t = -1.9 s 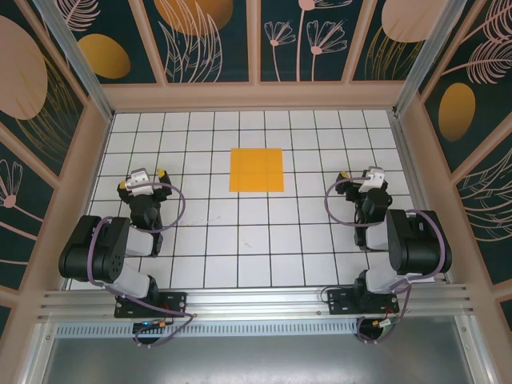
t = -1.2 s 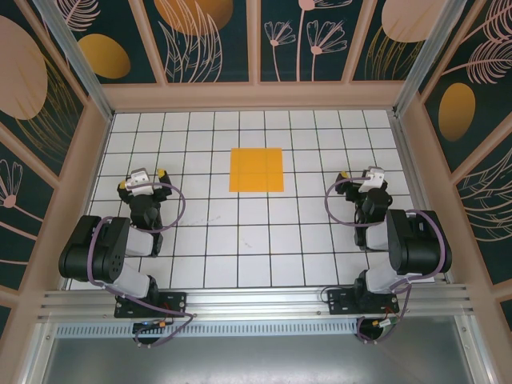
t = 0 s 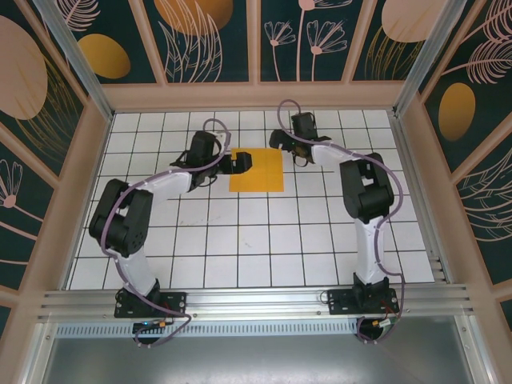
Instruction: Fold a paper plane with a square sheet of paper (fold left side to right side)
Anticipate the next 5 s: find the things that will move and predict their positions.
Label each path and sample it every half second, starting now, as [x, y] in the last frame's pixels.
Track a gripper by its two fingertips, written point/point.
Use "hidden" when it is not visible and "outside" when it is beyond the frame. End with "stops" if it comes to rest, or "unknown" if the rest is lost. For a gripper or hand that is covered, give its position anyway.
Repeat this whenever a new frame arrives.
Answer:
orange sheet of paper: [256, 170] [256, 170] [257, 170] [257, 168] [256, 167] [274, 161] [278, 156] [264, 157] [265, 166] [263, 196] [262, 206]
robot's left gripper: [227, 161]/[249, 160] [232, 179]/[253, 177] [233, 179]/[254, 176] [233, 179]/[254, 176] [234, 180]/[255, 177] [222, 162]/[242, 159] [227, 153]/[240, 159] [247, 161]/[251, 170] [250, 177]/[250, 178] [247, 205]/[247, 205] [242, 211]/[247, 209]
robot's right gripper: [275, 139]/[298, 145] [264, 149]/[286, 153] [261, 153]/[282, 155] [260, 156]/[277, 157] [254, 166]/[263, 167] [272, 163]/[277, 164] [278, 156]/[279, 155] [264, 161]/[265, 158] [280, 157]/[289, 155] [284, 176]/[296, 180] [270, 197]/[280, 200]

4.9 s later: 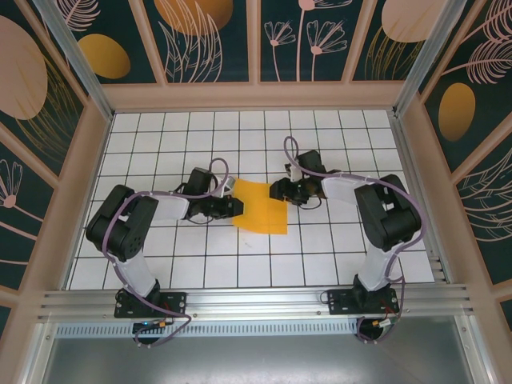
orange sheet of paper: [261, 206] [265, 206] [269, 204] stops
robot's left gripper: [243, 212]/[246, 211] [245, 204]/[255, 201] [256, 201]/[265, 199] [260, 201]/[267, 199] [260, 202]/[267, 200] [257, 201]/[266, 199] [250, 197]/[262, 195] [259, 200]/[268, 198] stops
robot's right gripper: [270, 195]/[280, 198] [271, 197]/[281, 200] [271, 195]/[280, 198] [275, 189]/[284, 194] [268, 186]/[276, 191] [272, 191]/[273, 191] [281, 196]/[281, 196] [283, 201]/[283, 201] [291, 188]/[299, 192] [298, 187]/[306, 191] [295, 190]/[303, 194]

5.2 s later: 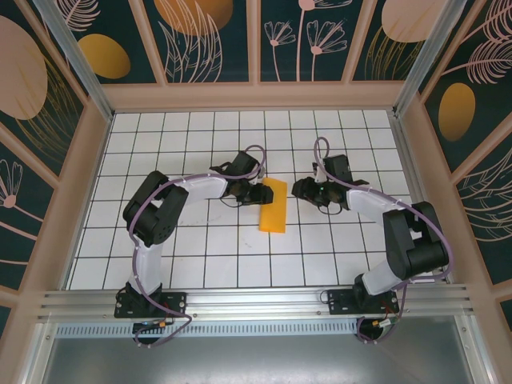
robot's left gripper: [260, 202]/[270, 201] [260, 202]/[271, 201] [260, 202]/[271, 201] [260, 202]/[271, 201] [259, 201]/[272, 201] [256, 192]/[270, 192] [267, 206]/[277, 205] [265, 206]/[275, 206] [255, 203]/[265, 202] [266, 197]/[274, 196] [262, 199]/[270, 198]
robot's right gripper: [293, 191]/[302, 195] [287, 198]/[294, 201] [282, 203]/[286, 204] stops

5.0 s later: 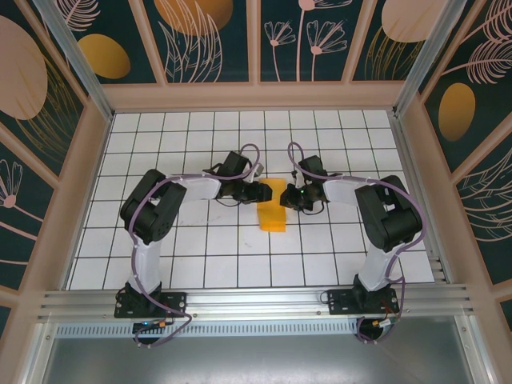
robot's left gripper: [262, 199]/[271, 198] [261, 188]/[270, 186] [265, 198]/[274, 196] [265, 198]/[274, 197] [265, 198]/[274, 197] [265, 198]/[275, 197] [263, 191]/[273, 190] [262, 185]/[272, 183] [261, 177]/[271, 174] [251, 171]/[261, 169] [262, 197]/[273, 195]
robot's right gripper: [282, 204]/[285, 205] [282, 204]/[285, 205] [282, 204]/[285, 205] [285, 193]/[289, 194] [276, 198]/[280, 199] [279, 208]/[283, 209] stops

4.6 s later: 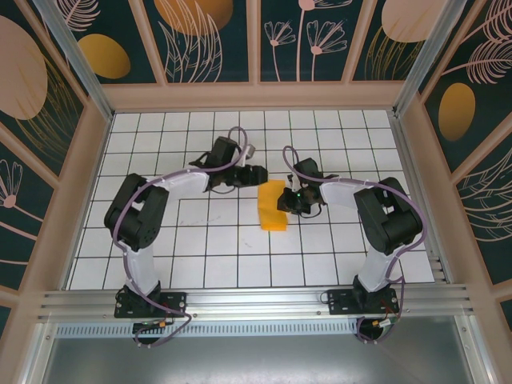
robot's left gripper: [257, 180]/[268, 178] [262, 197]/[273, 195] [262, 198]/[273, 196] [262, 198]/[273, 197] [262, 198]/[274, 197] [261, 206]/[272, 205] [265, 203]/[275, 203] [267, 208]/[278, 208] [268, 213]/[278, 215] [270, 220]/[280, 224] [271, 225]/[281, 229]
robot's right gripper: [280, 209]/[283, 210] [279, 209]/[283, 210] [285, 193]/[289, 195] [279, 175]/[282, 176] [278, 187]/[281, 188] stops

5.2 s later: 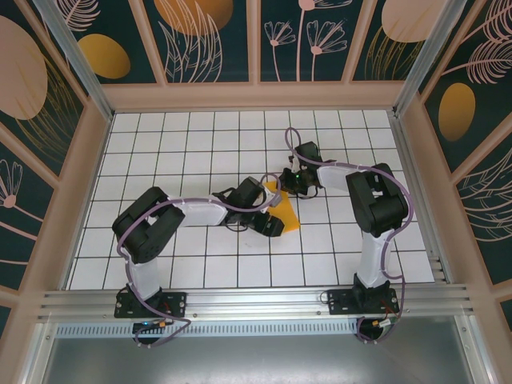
orange sheet of paper: [281, 206] [282, 207] [281, 211] [280, 215] stops
robot's left gripper: [272, 227]/[282, 232] [275, 232]/[285, 238] [277, 238]/[287, 244] [264, 206]/[274, 210] [264, 194]/[275, 195] [264, 198]/[275, 198] [265, 197]/[277, 196] [266, 197]/[277, 197] [266, 197]/[277, 197] [266, 197]/[277, 197] [266, 190]/[279, 190]
robot's right gripper: [278, 188]/[280, 189] [278, 188]/[280, 189] [278, 188]/[280, 189] [280, 195]/[283, 196] [286, 187]/[292, 191] [292, 213]/[300, 216] [292, 227]/[301, 232] [291, 232]/[299, 237] [287, 230]/[295, 235] [285, 217]/[293, 224] [284, 214]/[291, 220]

